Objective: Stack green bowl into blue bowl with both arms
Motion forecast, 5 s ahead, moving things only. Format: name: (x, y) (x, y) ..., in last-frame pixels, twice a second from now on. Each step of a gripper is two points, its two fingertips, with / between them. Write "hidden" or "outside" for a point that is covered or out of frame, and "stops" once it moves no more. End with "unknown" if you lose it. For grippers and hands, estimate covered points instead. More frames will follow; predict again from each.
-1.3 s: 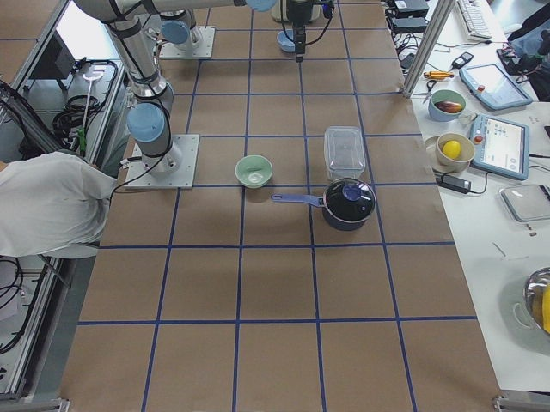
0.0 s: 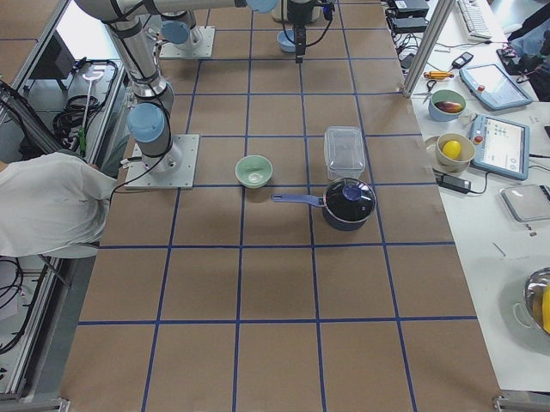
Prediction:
blue bowl: (290, 41) (291, 43) (292, 46) (293, 48) (293, 65) hidden hidden hidden hidden (293, 82) (293, 82)
left gripper (near arm): (299, 64)/(299, 59) (299, 64)/(299, 59) (298, 64)/(298, 60) (298, 64)/(298, 60) (295, 76)/(295, 72) (290, 100)/(290, 94) (282, 131)/(284, 126) (274, 162)/(277, 157) (265, 178)/(267, 171) (259, 187)/(260, 180) (262, 181)/(263, 178)
right gripper (far arm): (297, 37)/(300, 34) (298, 39)/(300, 37) (298, 41)/(301, 39) (299, 44)/(302, 42) (299, 60)/(302, 58) outside outside outside outside outside outside

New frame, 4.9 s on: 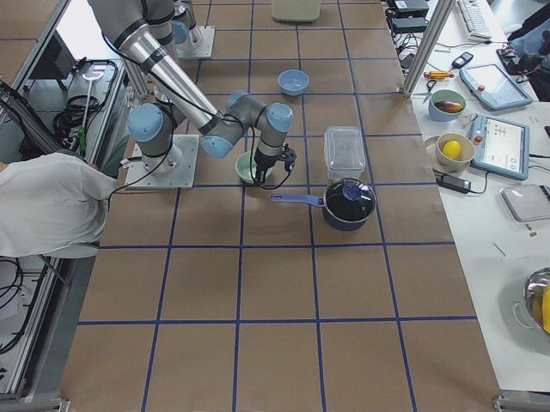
green bowl: (253, 167) (270, 158) (287, 122) (303, 81) (300, 80) (294, 80) stops
left gripper (near arm): (259, 184)/(260, 180) (271, 174)/(272, 170) (285, 135)/(285, 132) (299, 94)/(299, 91) (298, 90)/(298, 87) (297, 89)/(297, 85) (301, 81)/(301, 78) (307, 71)/(308, 67) (309, 63)/(310, 58) (295, 59)/(296, 55) (294, 60)/(294, 56)

